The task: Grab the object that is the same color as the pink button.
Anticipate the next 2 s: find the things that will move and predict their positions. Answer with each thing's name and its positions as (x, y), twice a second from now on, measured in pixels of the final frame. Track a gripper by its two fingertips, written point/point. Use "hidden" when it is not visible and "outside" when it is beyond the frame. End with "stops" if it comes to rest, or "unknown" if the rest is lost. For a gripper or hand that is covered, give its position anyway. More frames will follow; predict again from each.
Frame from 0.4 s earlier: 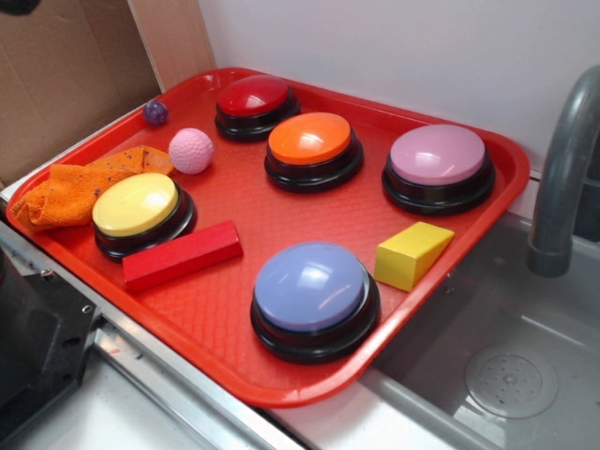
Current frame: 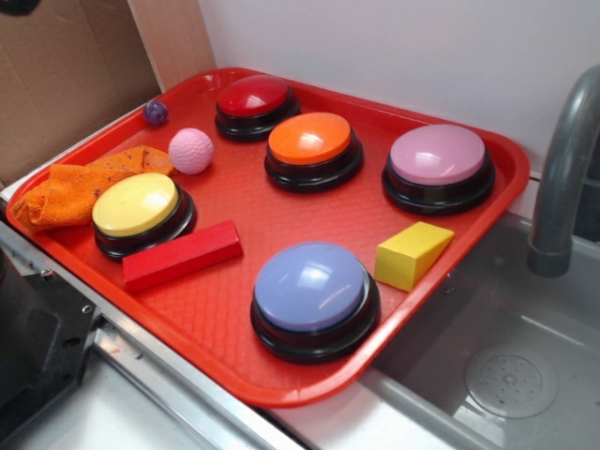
robot's right gripper: outside/(29, 11) (48, 33)/(102, 53) (108, 88)/(163, 110) (151, 139)/(198, 159) (180, 153)/(215, 166)

